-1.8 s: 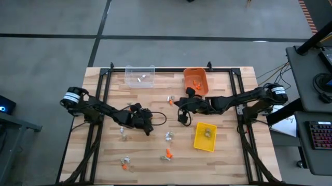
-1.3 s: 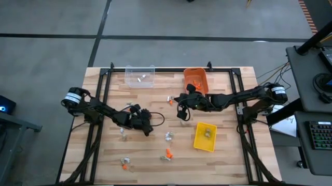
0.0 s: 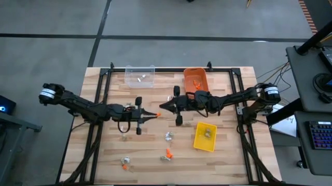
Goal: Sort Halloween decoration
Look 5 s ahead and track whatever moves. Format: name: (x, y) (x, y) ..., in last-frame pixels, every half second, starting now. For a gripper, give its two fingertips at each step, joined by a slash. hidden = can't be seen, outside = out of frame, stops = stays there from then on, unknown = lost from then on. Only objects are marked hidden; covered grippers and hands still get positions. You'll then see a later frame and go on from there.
small orange pumpkin decoration: (158, 114) (158, 113) (157, 111) (157, 110) hidden hidden hidden hidden hidden (196, 82) (196, 82)
robot's left gripper: (157, 116)/(157, 116) (156, 113)/(156, 113) (156, 112)/(156, 112) (156, 111)/(156, 112) (155, 106)/(156, 112) (156, 106)/(157, 112) (157, 106)/(158, 113) (158, 106)/(159, 111) (159, 94)/(161, 98) (167, 98)/(170, 102) (167, 93)/(170, 97)
robot's right gripper: (160, 106)/(160, 106) (159, 112)/(158, 107) (156, 113)/(156, 107) (156, 110)/(156, 109) (160, 103)/(160, 103) (196, 78)/(196, 78) (196, 76)/(198, 75) (194, 77)/(198, 75) (189, 82)/(192, 80) (186, 95)/(188, 92) (187, 96)/(189, 93)

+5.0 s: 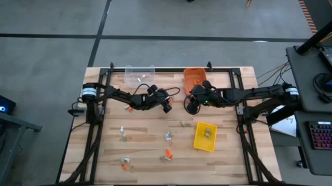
robot's left gripper: (167, 93)/(170, 97) (168, 94)/(170, 97) (167, 96)/(170, 99) (168, 98)/(168, 98) (167, 97)/(167, 97) (156, 87)/(156, 87) (134, 71)/(134, 71) (132, 73)/(133, 73) (133, 77)/(135, 79) (142, 99)/(142, 101) (137, 113)/(137, 115)

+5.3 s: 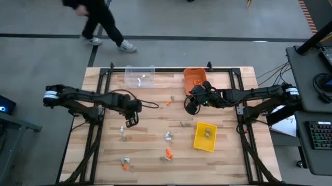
robot's left gripper: (133, 112)/(133, 114) (131, 109)/(132, 111) (130, 106)/(132, 111) (130, 106)/(132, 111) (129, 107)/(131, 111) (130, 109)/(132, 112) (131, 111)/(131, 111) (146, 112)/(146, 112) (160, 110)/(160, 110) (161, 108)/(161, 108) (161, 107)/(161, 107)
robot's right gripper: (187, 96)/(189, 93) (186, 95)/(188, 93) (186, 95)/(188, 93) (186, 96)/(188, 93) (186, 96)/(188, 93) (186, 96)/(188, 93) (185, 96)/(187, 93) (185, 96)/(187, 93) (175, 108)/(175, 105) (164, 107)/(164, 103) (160, 106)/(160, 105)

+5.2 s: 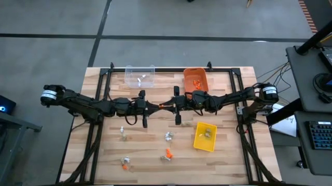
small orange pumpkin decoration: (161, 106) (165, 100) hidden hidden hidden (189, 90) stops
small orange pumpkin decoration: hidden hidden (168, 102) (168, 102) (168, 102) (168, 102) (168, 102) (168, 102) (170, 102) (168, 104) (171, 111)
robot's left gripper: (161, 107)/(161, 108) (161, 105)/(161, 112) (161, 106)/(162, 113) (161, 107)/(162, 114) (161, 106)/(162, 113) (164, 106)/(165, 112) (169, 100)/(171, 106) (168, 101)/(170, 105) (170, 104)/(170, 104) (167, 105)/(167, 105) (169, 112)/(169, 112)
robot's right gripper: (160, 106)/(160, 106) (164, 100)/(164, 99) (196, 80)/(197, 79) (193, 82)/(197, 79) (185, 87)/(188, 84) (182, 108)/(185, 103) (183, 111)/(185, 107) (182, 111)/(184, 107) (179, 112)/(180, 107) (174, 112)/(175, 107) (171, 113)/(172, 108)

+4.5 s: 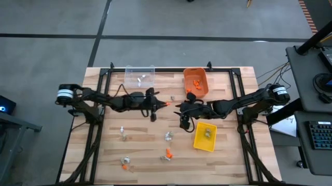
small orange pumpkin decoration: (168, 104) (171, 111) (171, 111) (170, 112) (165, 117) (157, 115) (157, 117) (156, 116) (157, 114) (163, 112) (168, 109)
robot's left gripper: (167, 105)/(167, 105) (169, 112)/(169, 112) (169, 112)/(169, 112) (169, 111)/(169, 113) (166, 108)/(167, 116) (159, 111)/(160, 118) (155, 113)/(157, 120) (156, 113)/(157, 117) (157, 114)/(157, 114) (165, 112)/(165, 112) (166, 108)/(166, 108)
robot's right gripper: (174, 112)/(175, 107) (171, 113)/(172, 108) (171, 113)/(172, 111) (171, 112)/(171, 111) (178, 98)/(178, 98) (184, 88)/(184, 88) (183, 91)/(183, 91) (183, 91)/(183, 90) (180, 95)/(180, 95) (170, 108)/(170, 107) (170, 112)/(170, 107)

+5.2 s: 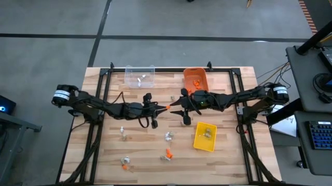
robot's left gripper: (167, 108)/(167, 108) (168, 108)/(168, 108) (168, 108)/(169, 108) (168, 108)/(169, 108) (167, 106)/(168, 112) (165, 107)/(167, 114) (160, 109)/(163, 115) (143, 113)/(147, 117) (121, 123)/(127, 126) (119, 128)/(125, 131) (122, 129)/(125, 130)
robot's right gripper: (170, 112)/(170, 106) (169, 108)/(169, 103) (169, 109)/(169, 106) (169, 107)/(169, 107) (175, 95)/(175, 95) (193, 83)/(193, 83) (191, 83)/(193, 81) (191, 82)/(193, 81) (190, 84)/(192, 83) stops

